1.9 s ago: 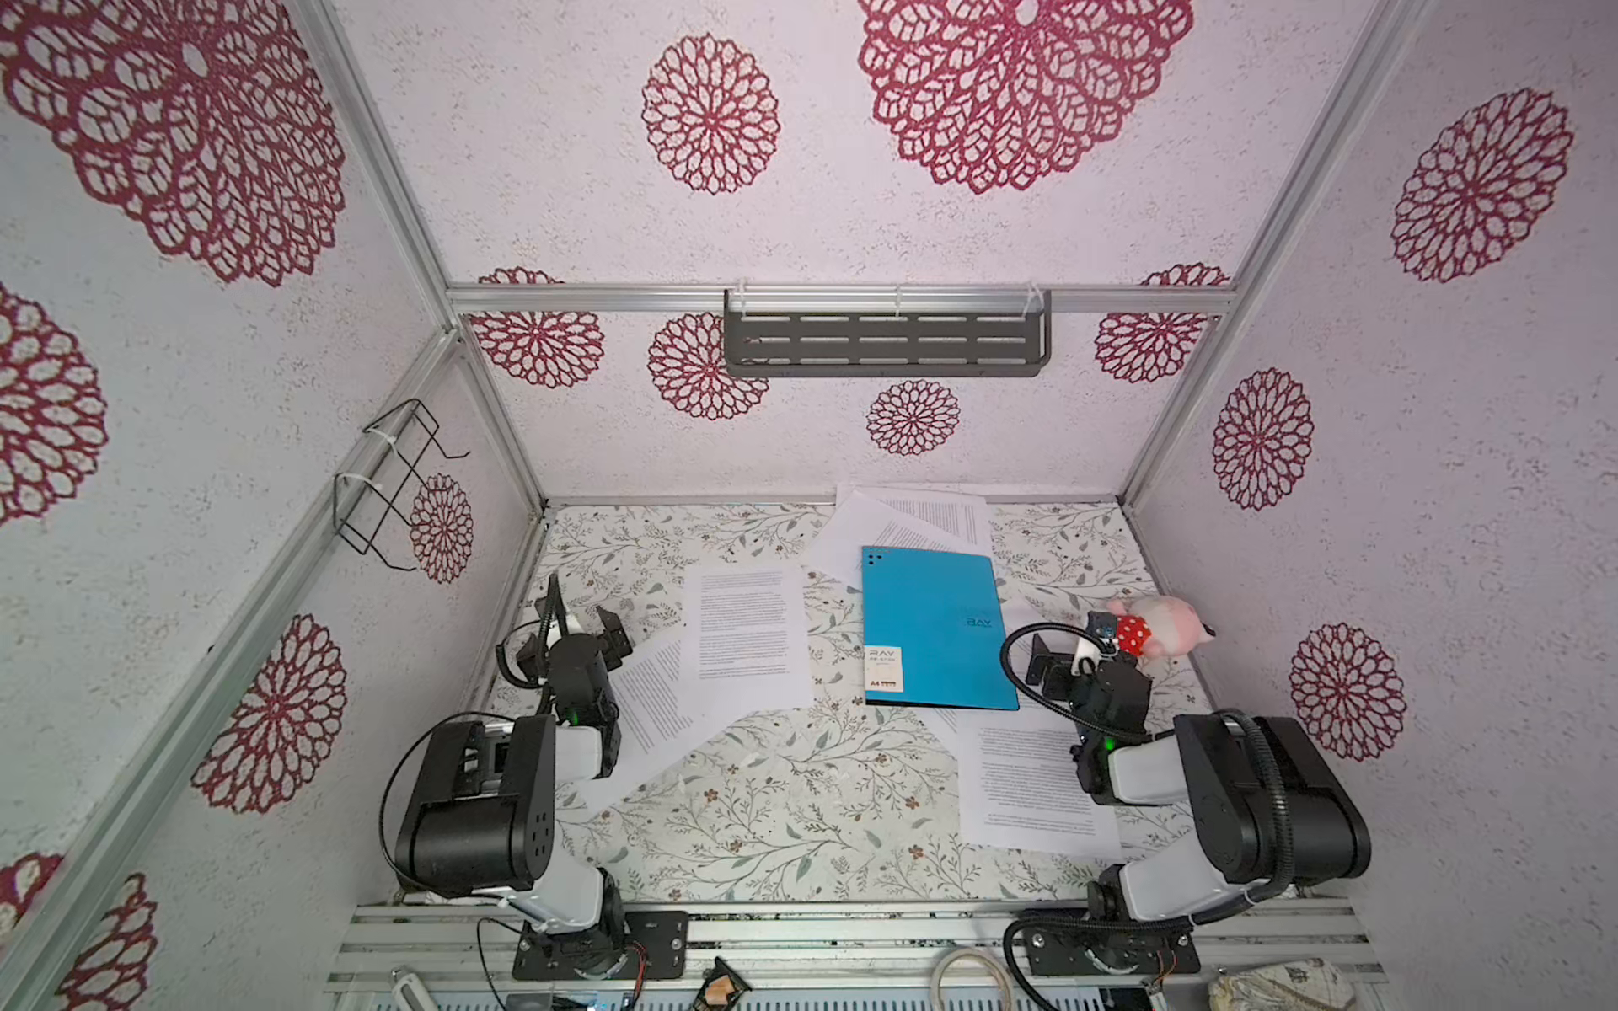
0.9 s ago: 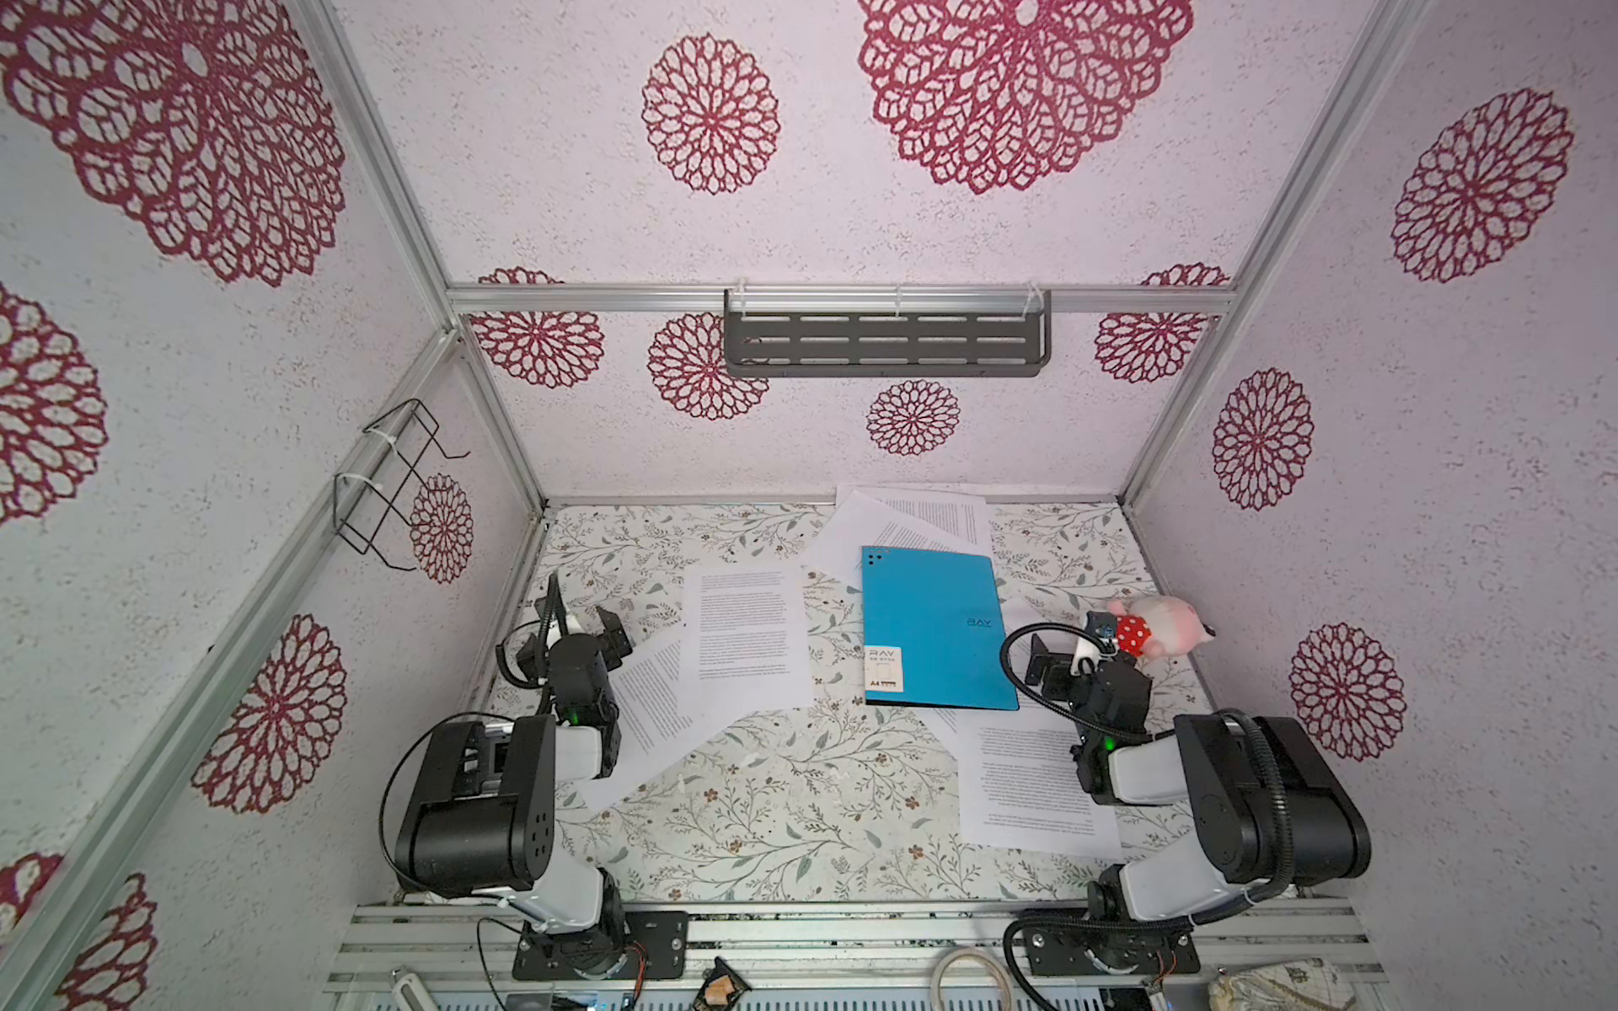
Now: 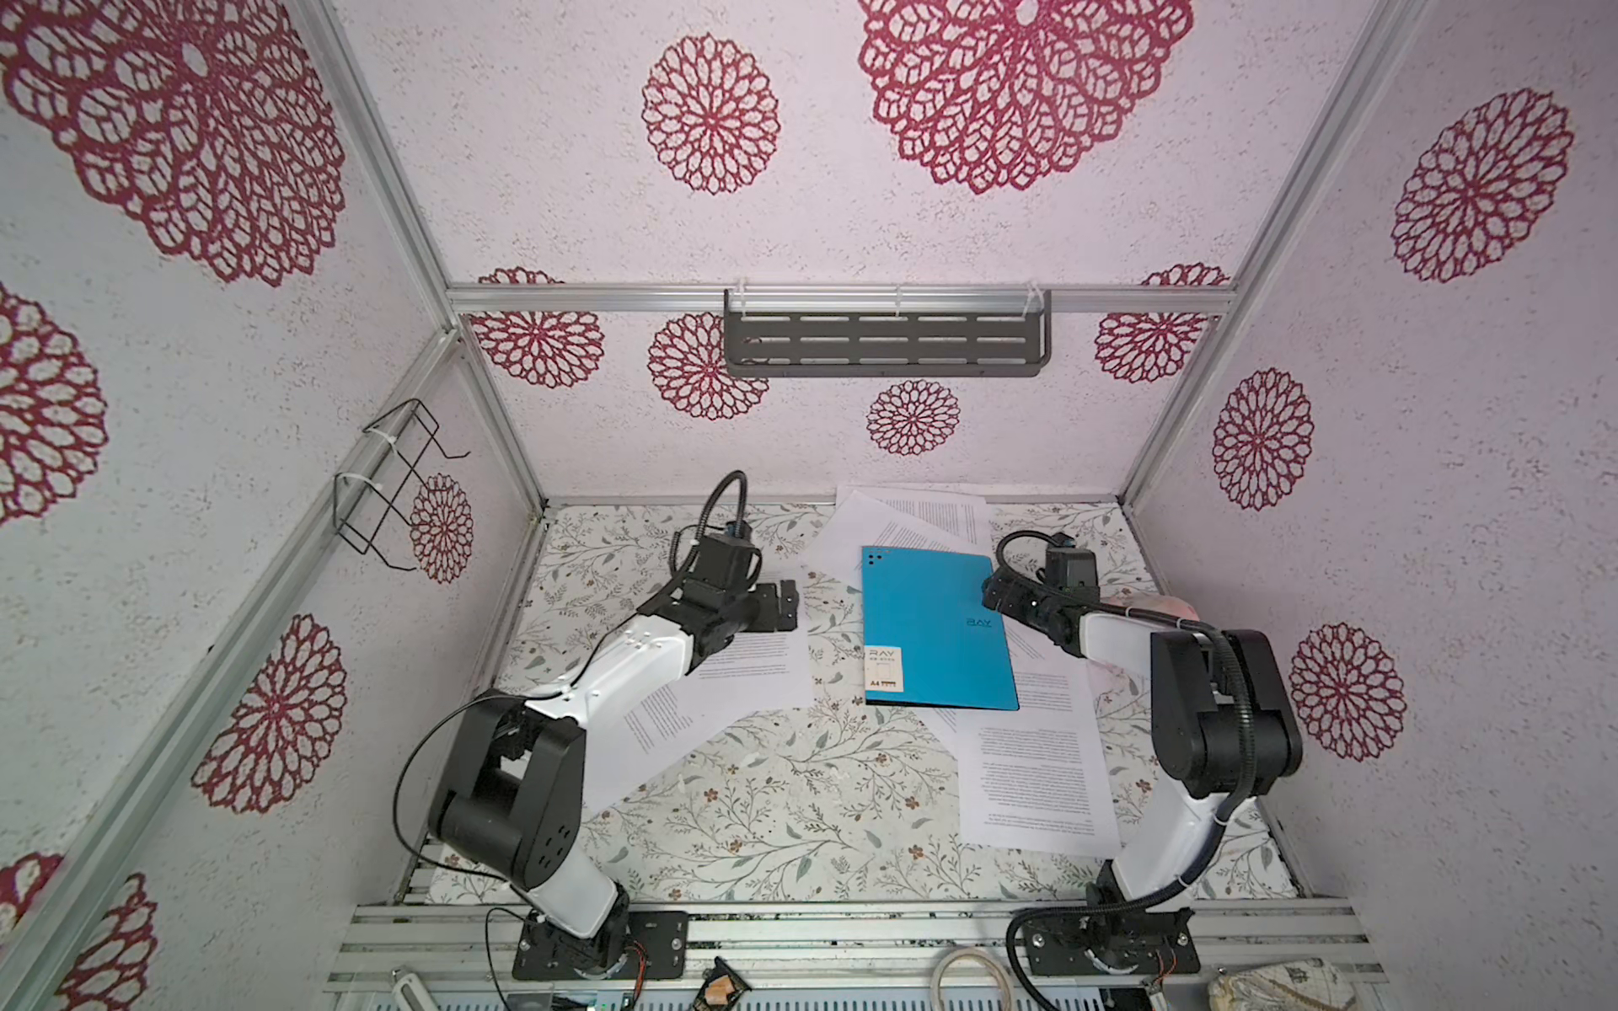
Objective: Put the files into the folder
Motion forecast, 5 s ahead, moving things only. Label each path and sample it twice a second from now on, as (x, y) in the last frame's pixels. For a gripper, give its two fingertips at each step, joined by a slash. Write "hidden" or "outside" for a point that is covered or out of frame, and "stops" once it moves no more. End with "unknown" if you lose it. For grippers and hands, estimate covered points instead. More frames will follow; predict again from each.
blue folder with black interior: (935, 627) (935, 627) (935, 627) (935, 623) (935, 616) (935, 612) (934, 600) (933, 589) (928, 576) (905, 602) (873, 618)
robot's left gripper: (738, 599)/(797, 598) (845, 643)/(879, 693) (888, 673)/(903, 723) (895, 668)/(903, 700) (904, 665)/(904, 690) (916, 655)/(914, 679) (919, 648)/(920, 663) (910, 638)/(911, 641) (887, 612)/(891, 613) (837, 623)/(841, 623) (804, 650)/(807, 649)
robot's right gripper: (986, 584)/(1030, 605) (966, 596)/(1006, 616) (975, 618)/(1016, 647) (993, 617)/(1033, 648) (993, 617)/(1031, 648) (995, 616)/(1033, 646) (1000, 612)/(1040, 643) (1015, 589)/(1058, 617) (1019, 580)/(1064, 609) (928, 586)/(971, 604) (871, 593)/(912, 606)

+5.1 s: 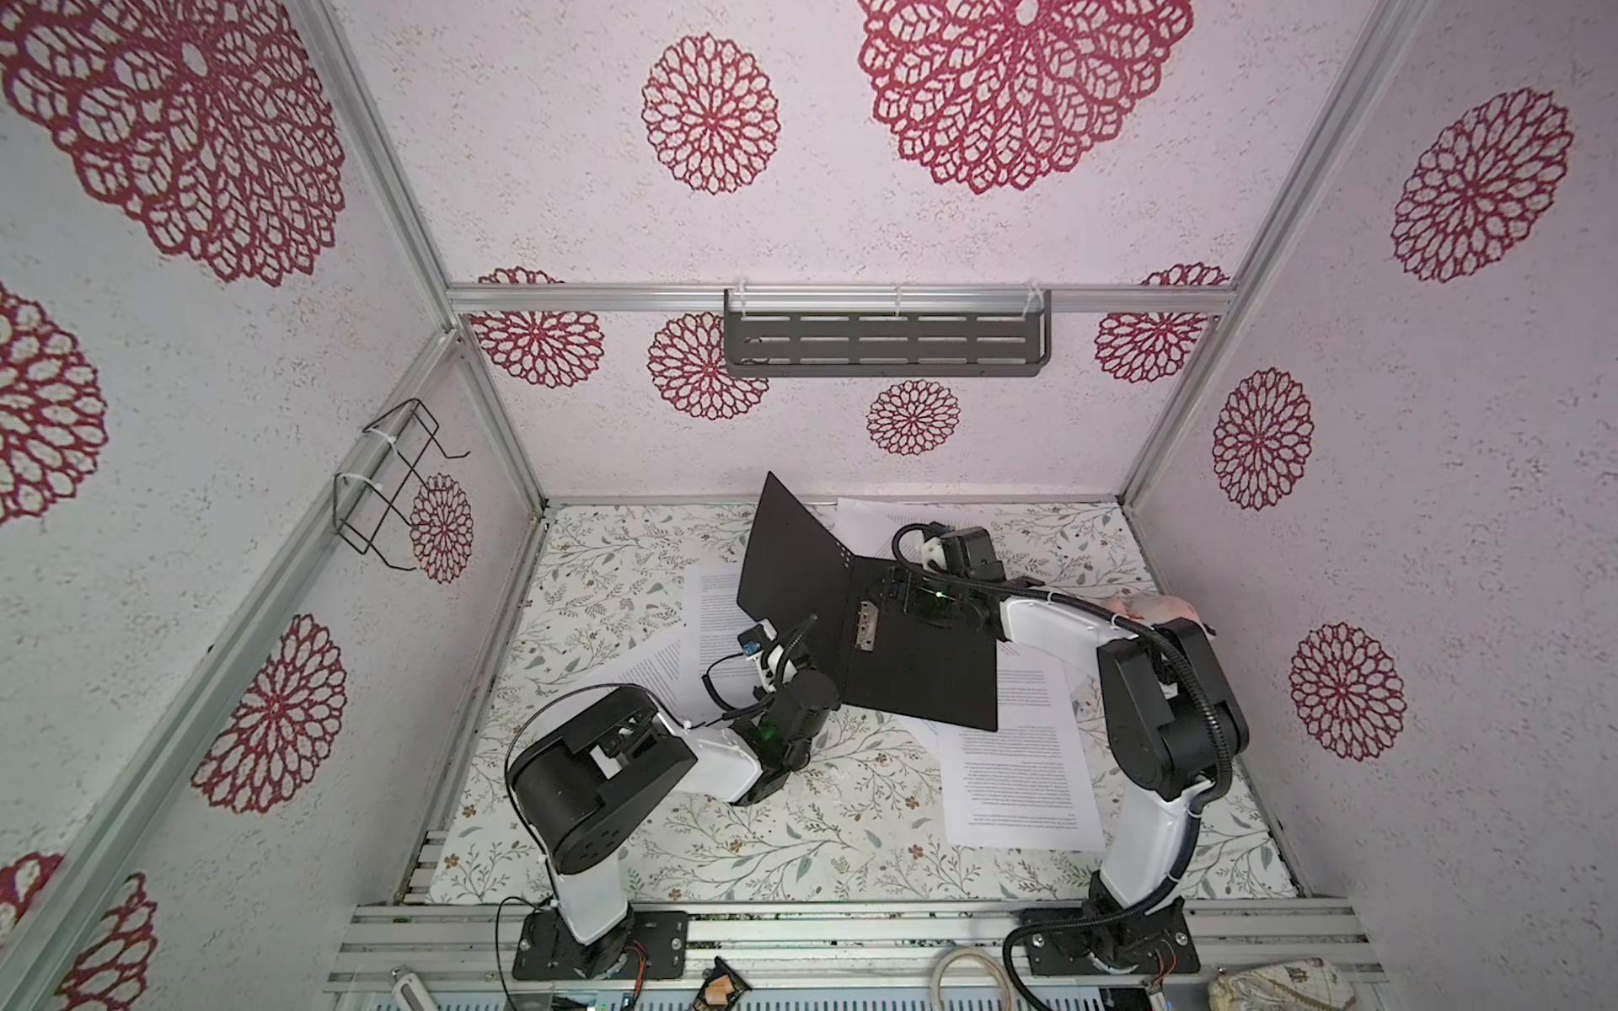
blue folder with black interior: (867, 622) (834, 614) (814, 622) stops
printed white paper sheet: (1016, 763) (991, 751) stops
robot's left gripper: (799, 649)/(802, 647) (767, 651)/(771, 649) (692, 669)/(746, 633) (683, 625)/(739, 601) (710, 670)/(748, 637) stops
robot's right gripper: (866, 593)/(907, 605) (846, 606)/(888, 615) (841, 615)/(881, 623) (831, 631)/(851, 634) (823, 628)/(835, 630) (825, 635)/(832, 637) (826, 636)/(829, 636) (829, 638)/(831, 639) (832, 630)/(834, 631) (838, 615)/(848, 617) (864, 660)/(888, 663)

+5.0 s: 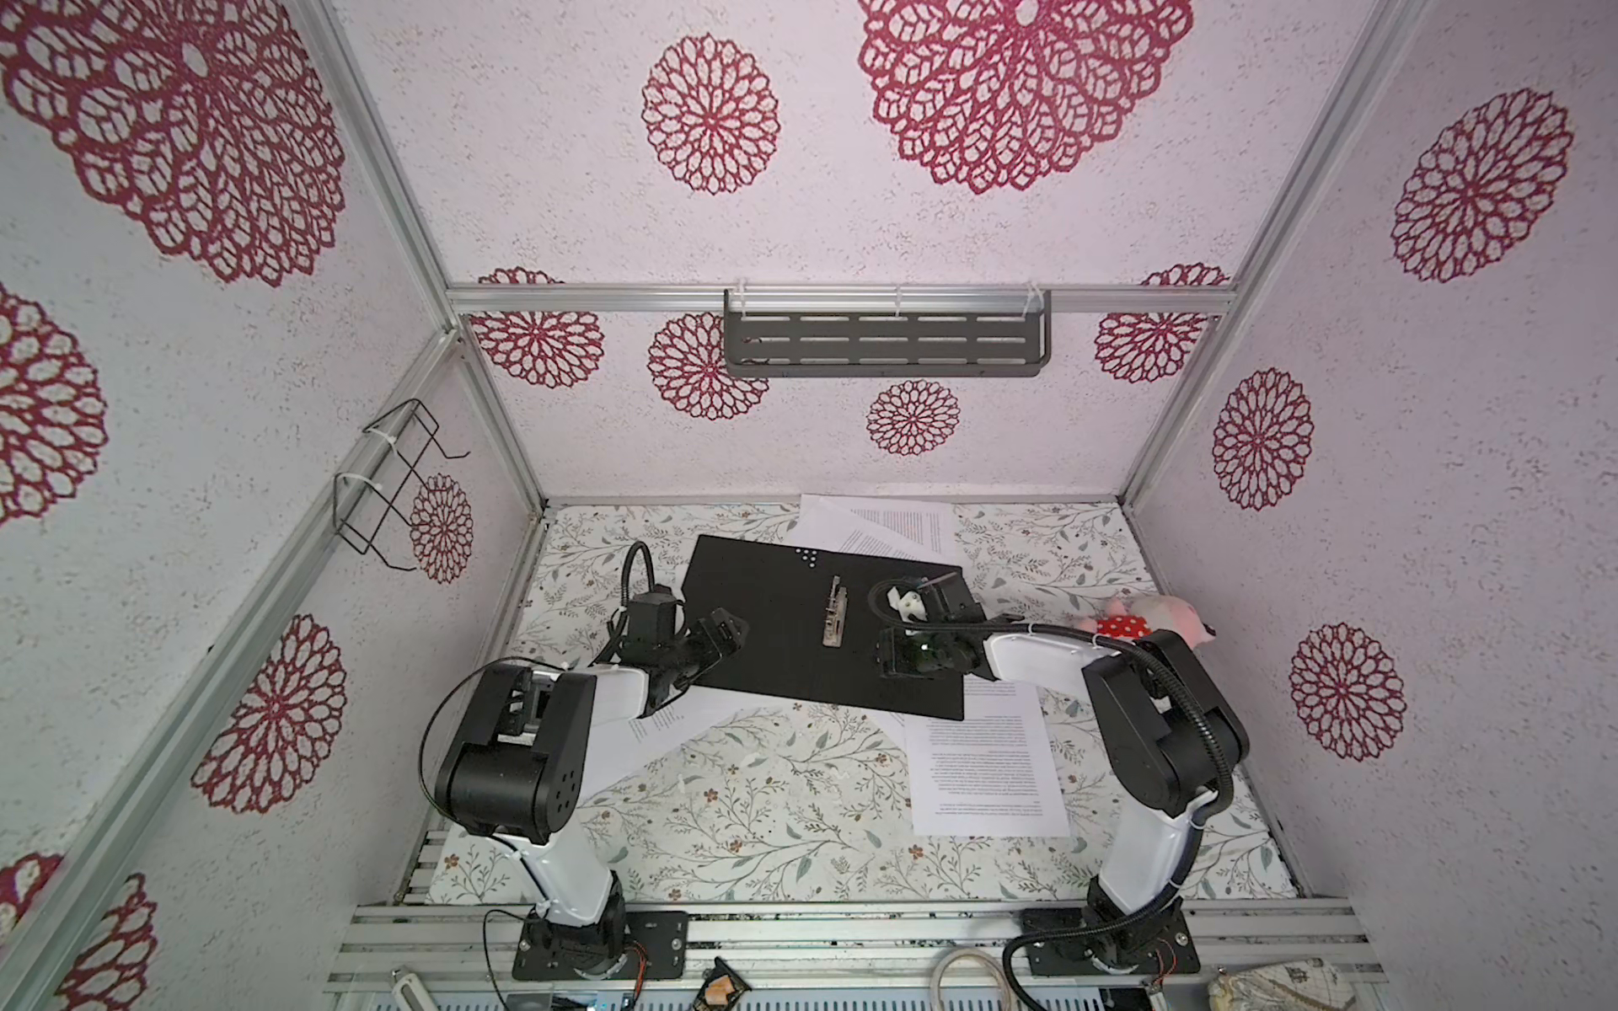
printed white paper sheet: (981, 753) (981, 753) (982, 750) (983, 748) (981, 746) (981, 743) (991, 743) (993, 743) (992, 743) (996, 732) (1019, 691)
robot's left gripper: (708, 662)/(747, 631) (734, 680)/(784, 656) (889, 713)/(944, 719) (919, 730)/(972, 737) (916, 728)/(969, 737) (916, 728)/(969, 738) (916, 729)/(969, 739) (916, 728)/(968, 738) (916, 728)/(969, 738) (917, 727)/(969, 736) (906, 636)/(955, 641)
robot's right gripper: (864, 660)/(888, 663) (970, 652)/(1016, 673) (1036, 719)/(1082, 764) (1030, 734)/(1074, 782) (1012, 710)/(1049, 754) (1006, 693)/(1044, 732) (1004, 677)/(1034, 704) (1006, 683)/(1032, 703) (1018, 700)/(1031, 708) (1028, 697)/(1030, 698) (1049, 658)/(1052, 660)

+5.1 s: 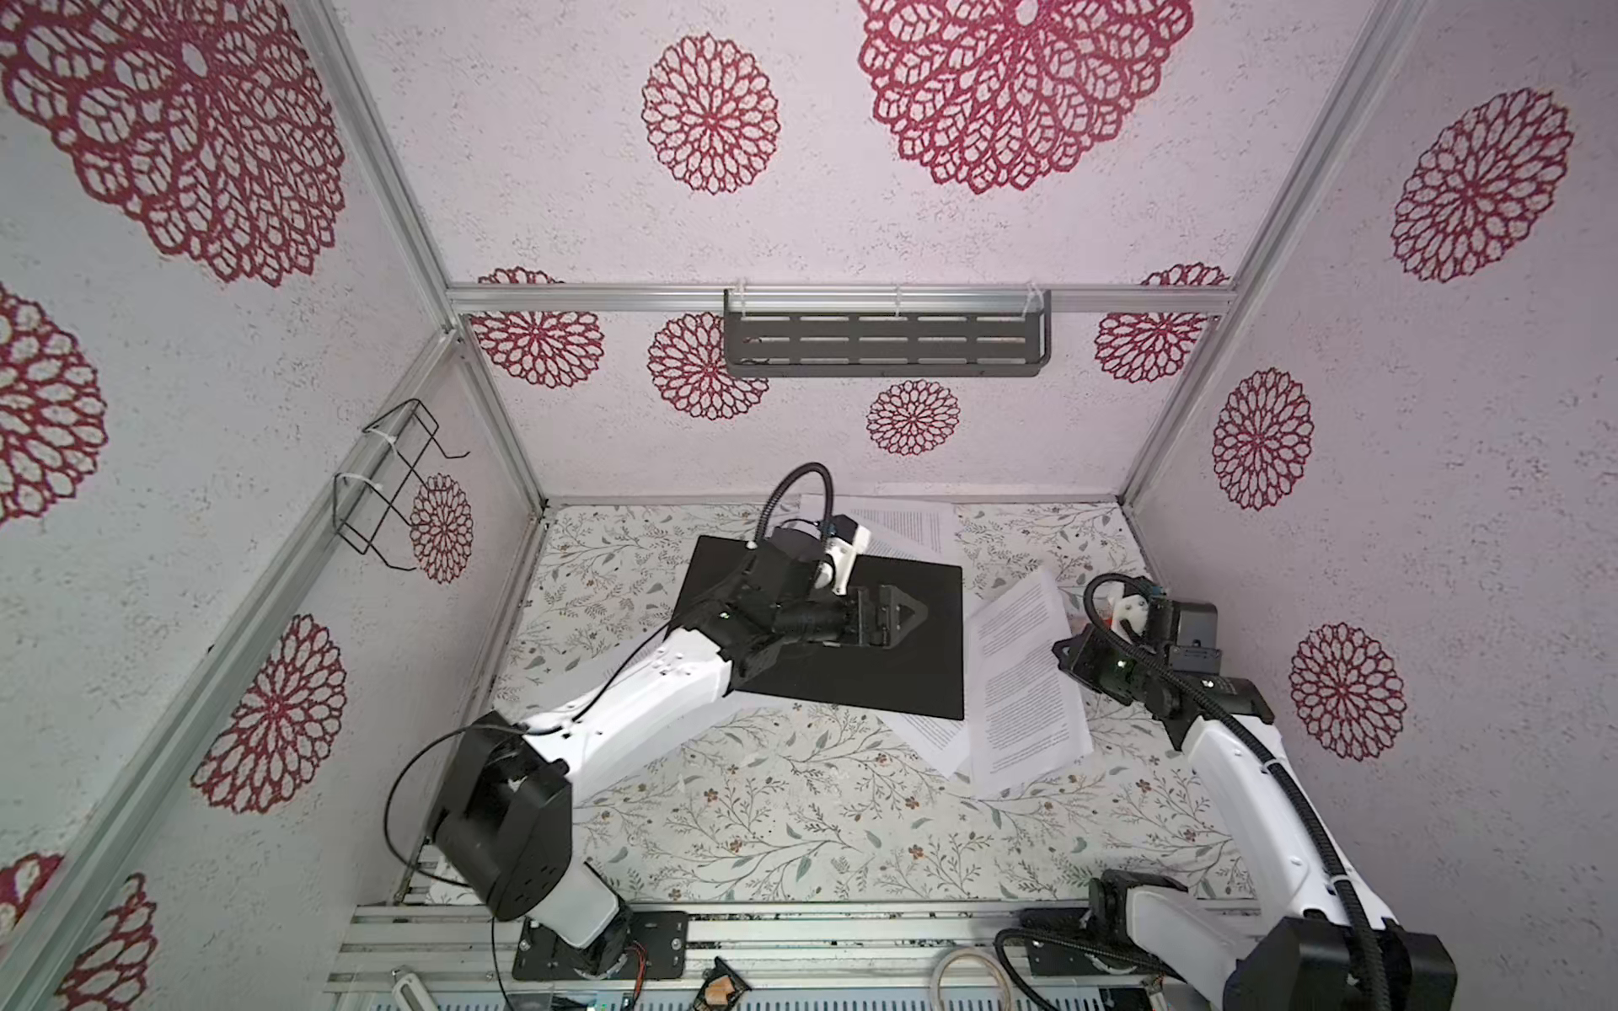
printed white paper sheet: (1024, 682) (997, 623) (951, 603) (905, 602) (897, 623) stops
robot's left gripper: (875, 610)/(925, 614) (744, 606)/(809, 615) (726, 632)/(791, 647) stops
robot's right gripper: (1055, 648)/(1057, 649) (1020, 591)/(1022, 592) (930, 540)/(932, 541) (956, 587)/(958, 589) (945, 605)/(946, 606) (942, 608)/(944, 609) (939, 609)/(940, 610) stops

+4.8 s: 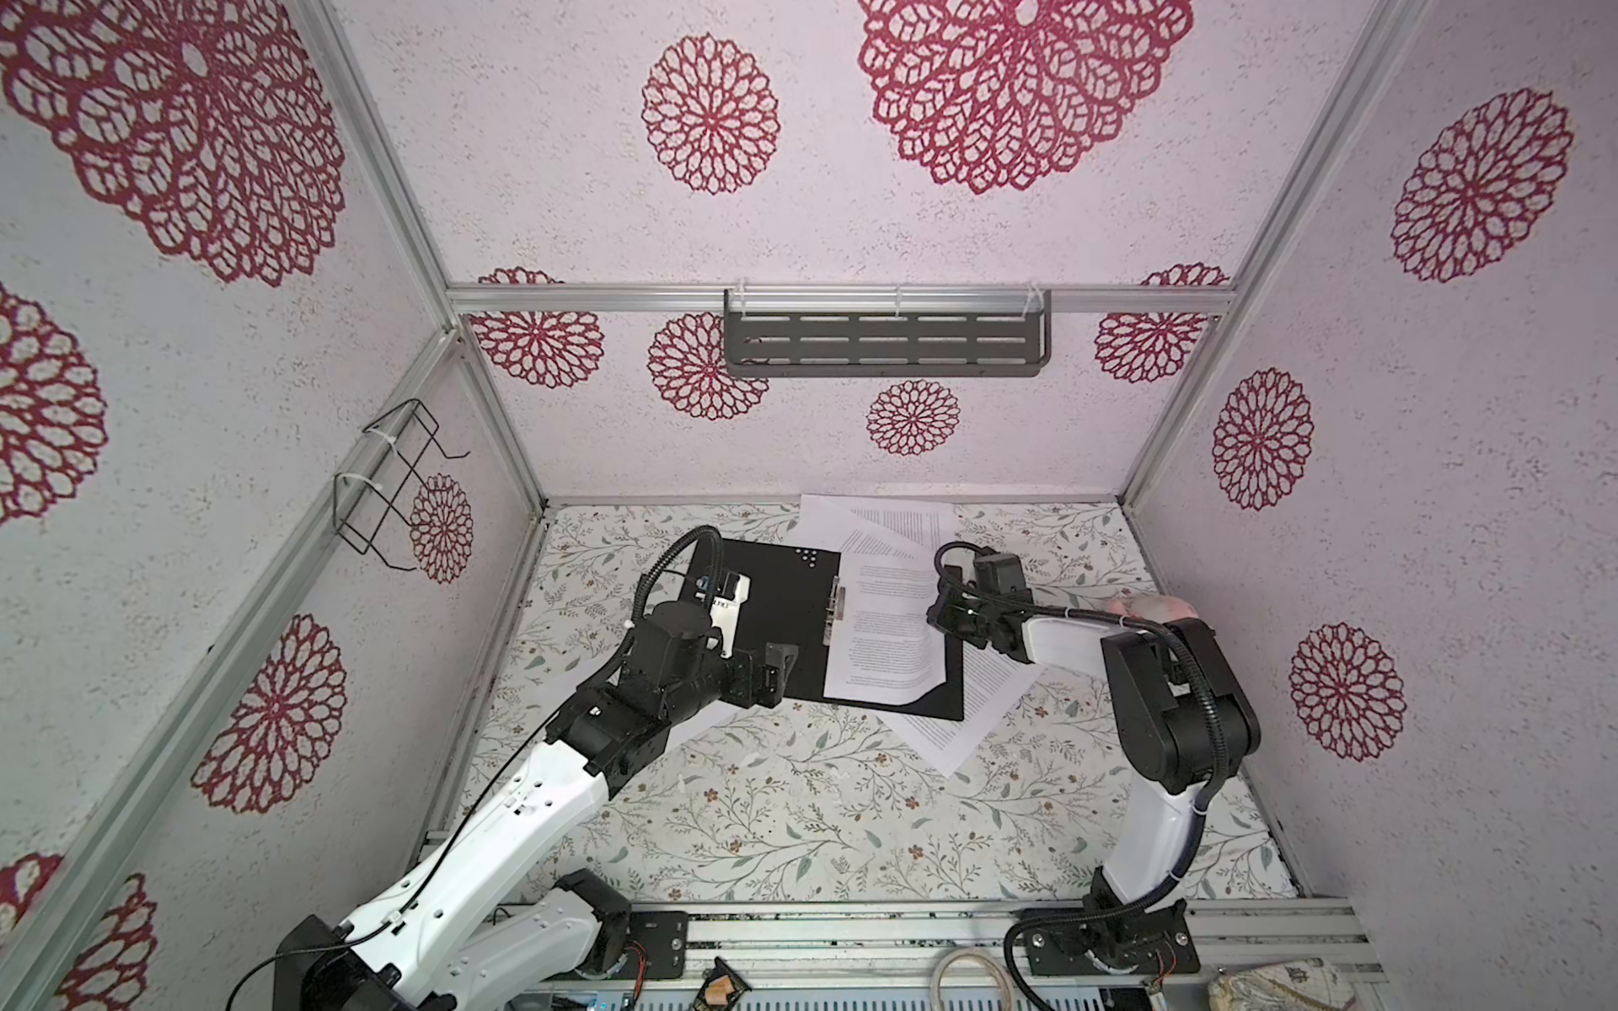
robot's right gripper: (928, 611)/(930, 612) (927, 613)/(931, 614) (925, 611)/(939, 619) (929, 616)/(946, 625) (931, 618)/(962, 632) (1001, 610)/(1045, 632) (1021, 640)/(1065, 664) (1017, 631)/(1054, 657) (1007, 635)/(1035, 662) (990, 651)/(1008, 672) (984, 667)/(994, 680)

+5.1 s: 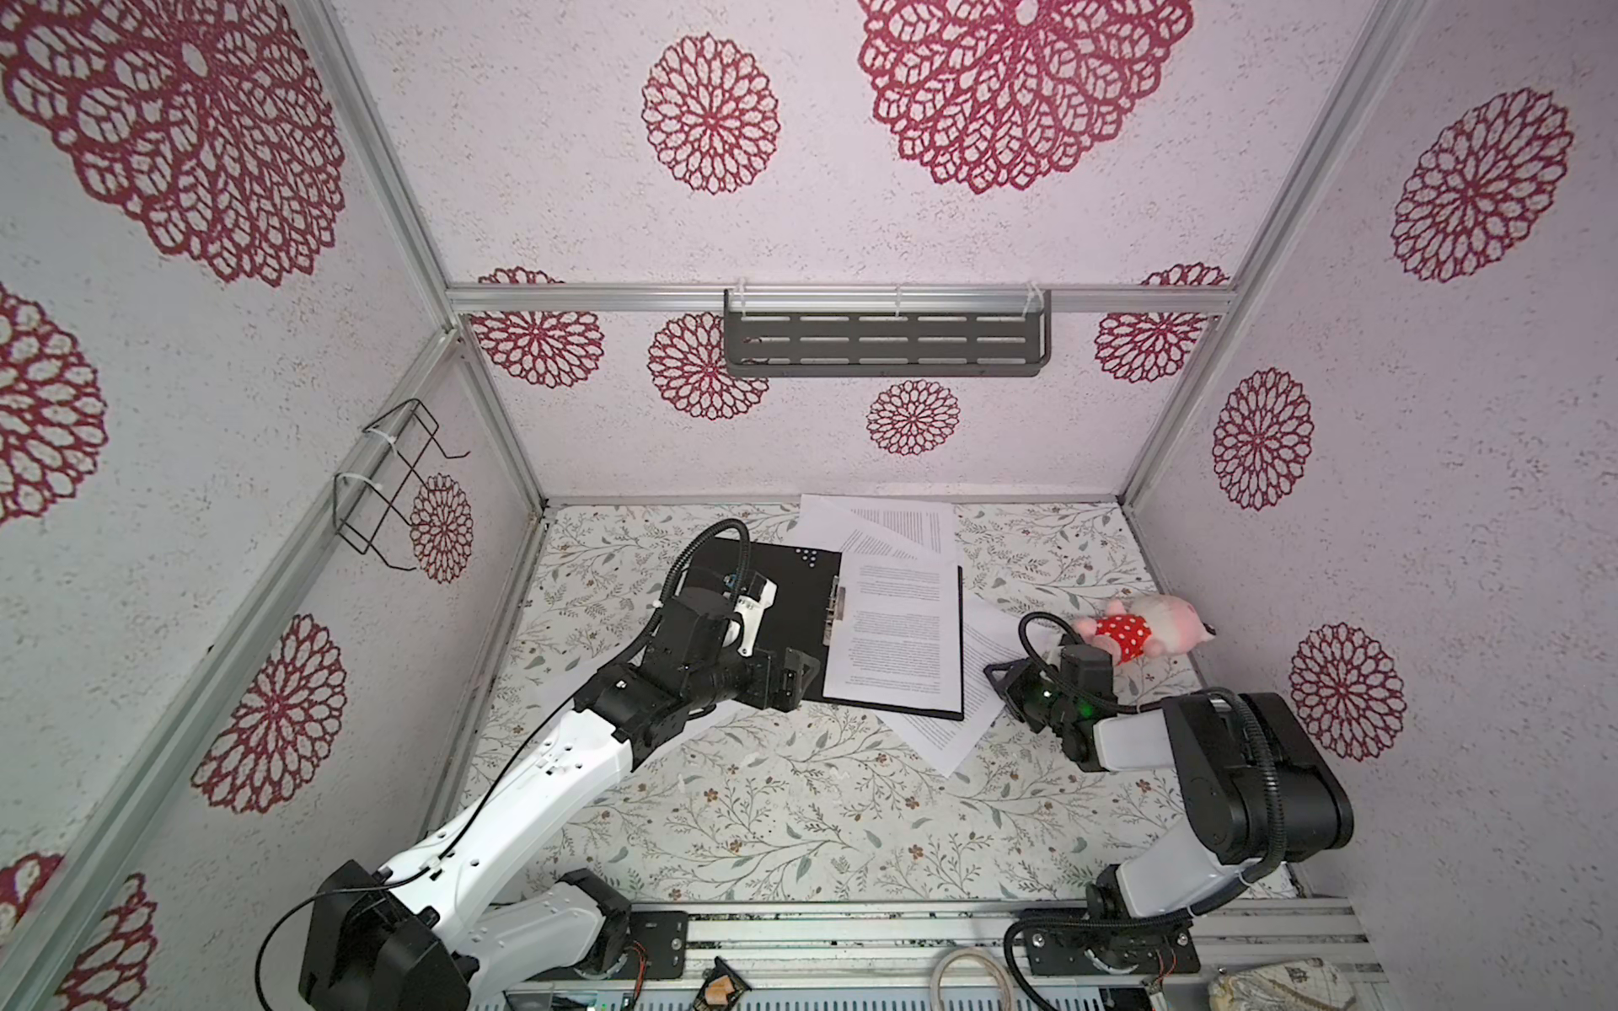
printed white paper sheet: (961, 682) (975, 670) (1014, 637) (1005, 584) (928, 572) (914, 612) (904, 617) (897, 620) stops
robot's right gripper: (985, 670)/(993, 681) (1000, 661)/(1002, 663) (1032, 618)/(1035, 619) (1015, 561)/(1017, 562) (933, 547)/(935, 548) (952, 590)/(954, 590) (945, 597)/(947, 598) (938, 594)/(940, 594) (931, 599)/(933, 599) stops

